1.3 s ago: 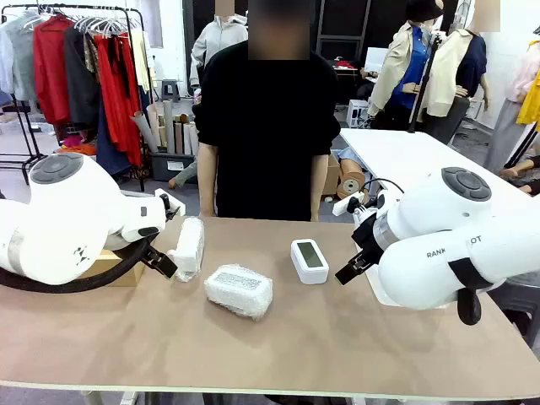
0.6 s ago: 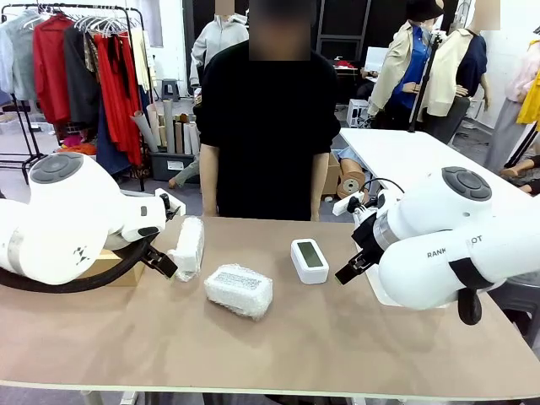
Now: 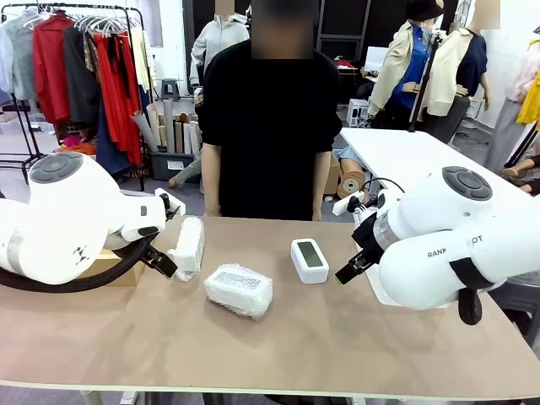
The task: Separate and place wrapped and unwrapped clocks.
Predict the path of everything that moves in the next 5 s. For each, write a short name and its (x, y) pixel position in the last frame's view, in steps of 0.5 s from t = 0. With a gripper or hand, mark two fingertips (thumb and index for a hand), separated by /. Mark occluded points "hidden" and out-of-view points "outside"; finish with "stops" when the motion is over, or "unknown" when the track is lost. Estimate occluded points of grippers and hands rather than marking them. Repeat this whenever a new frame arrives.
hand on the left: (219, 230)/(213, 240) (226, 229)/(220, 240) (233, 229)/(227, 240) (238, 229)/(233, 240) stops
hand on the right: (312, 234)/(316, 244) (317, 233)/(321, 244) (322, 233)/(326, 243) (327, 233)/(331, 243) (332, 232)/(336, 242) stops
robot's left gripper: (170, 274)/(143, 256) (170, 274)/(143, 256) (170, 274)/(143, 256) (171, 275)/(143, 256) (182, 277)/(156, 259) (170, 267)/(154, 248) (163, 253)/(155, 231) (162, 254)/(154, 231) (155, 251)/(152, 228) (133, 222)/(139, 199) (129, 184)/(137, 164)
robot's right gripper: (367, 259)/(342, 278) (367, 259)/(342, 278) (367, 259)/(342, 278) (367, 261)/(342, 279) (356, 271)/(330, 288) (345, 264)/(324, 277) (342, 253)/(329, 269) (341, 252)/(330, 269) (332, 241)/(323, 258) (320, 206)/(320, 223) (334, 165)/(335, 183)

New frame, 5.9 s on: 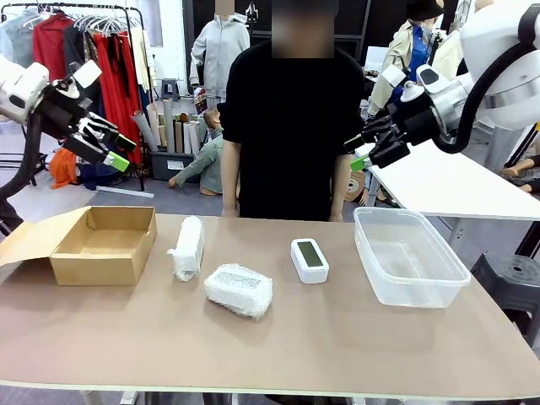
hand on the left: (238, 227)/(233, 238) (234, 227)/(229, 238) (230, 226)/(225, 237) (226, 226)/(221, 237) (232, 225)/(227, 236) (236, 225)/(231, 236) (241, 224)/(236, 235) (244, 222)/(239, 233) (243, 220)/(238, 231) (242, 219)/(237, 230) (235, 219)/(229, 230)
hand on the right: (329, 231)/(333, 242) (325, 231)/(329, 242) (321, 231)/(325, 242) (317, 230)/(321, 241) (324, 228)/(328, 239) (334, 195)/(344, 203) (324, 191)/(330, 206) (314, 194)/(316, 215) (312, 194)/(314, 215) (310, 194)/(311, 216) (305, 194)/(308, 215)
robot's left gripper: (126, 166)/(134, 148) (123, 165)/(130, 149) (125, 159)/(132, 143) (130, 154)/(137, 138) stops
robot's right gripper: (350, 148)/(354, 165) (359, 147)/(364, 163) (372, 147)/(377, 162) stops

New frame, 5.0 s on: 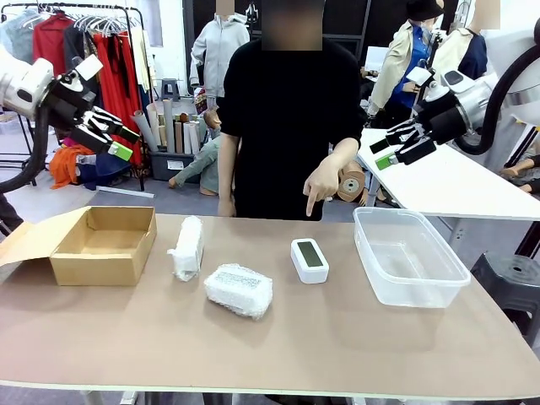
robot's right gripper: (373, 150)/(378, 164) (373, 150)/(378, 164) (373, 150)/(378, 164) (366, 155)/(369, 167) (348, 181)/(338, 196) (364, 204)/(345, 221) (367, 213)/(346, 229) (366, 218)/(344, 234) (356, 240)/(326, 253) (343, 247)/(311, 256) (335, 246)/(303, 250)

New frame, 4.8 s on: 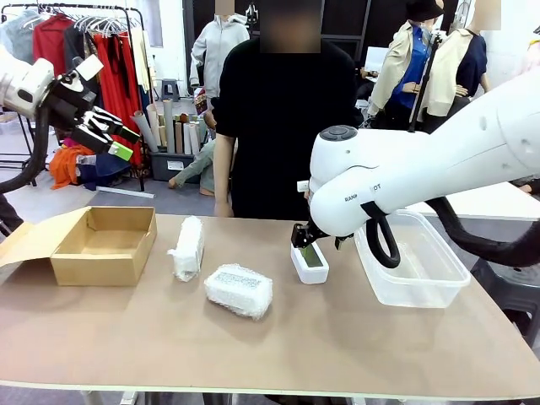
white unwrapped digital clock: (310, 261) (310, 261) (310, 261) (310, 261) (310, 261) (310, 261) (310, 253) (308, 235) (305, 204) (301, 164) (301, 137)
robot's right gripper: (339, 247)/(307, 252) (335, 246)/(303, 250) (333, 248)/(301, 252) (327, 256)/(296, 259) (327, 258)/(296, 262) (325, 259)/(296, 262) (323, 258)/(299, 261) (323, 240)/(297, 242) (317, 202)/(291, 204) (313, 159)/(285, 160) (315, 134)/(286, 134)

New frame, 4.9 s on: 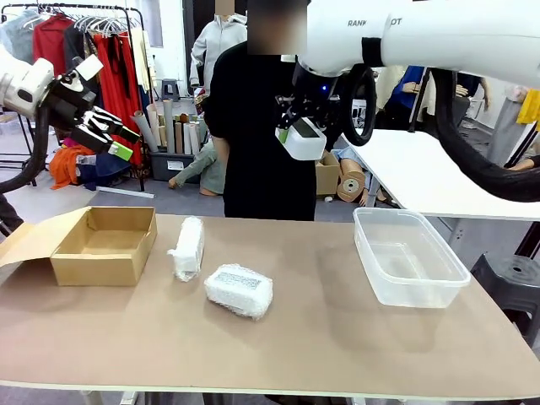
white unwrapped digital clock: (301, 138) (301, 134) (301, 132) (301, 132) (301, 132) (310, 133) (356, 135) (414, 169) (441, 195) (448, 205) (444, 210)
robot's right gripper: (314, 137)/(285, 137) (315, 130)/(286, 131) (315, 133)/(285, 133) (315, 133)/(285, 133) (315, 133)/(285, 133) (317, 130)/(287, 129) (364, 129)/(336, 126) (422, 169)/(396, 174) (459, 194)/(433, 204) (456, 199)/(428, 207) (456, 201)/(429, 210)

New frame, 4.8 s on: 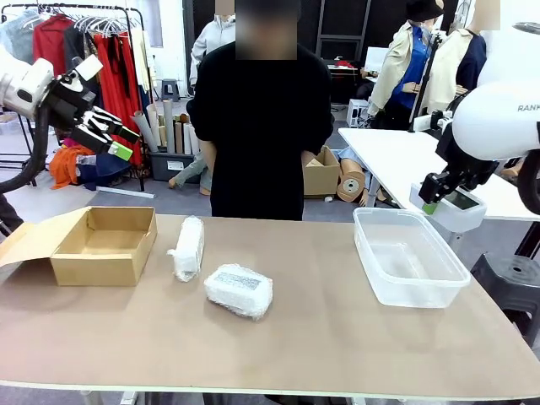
white unwrapped digital clock: (448, 206) (438, 216) (428, 227) (418, 237) (413, 244) (408, 252) (405, 259) (404, 263) stops
robot's right gripper: (457, 199)/(430, 208) (449, 214)/(420, 220) (437, 226)/(409, 228) (431, 235)/(404, 235) (426, 243)/(400, 243) (422, 249)/(396, 249) (417, 258)/(391, 258) (417, 261)/(391, 260) stops

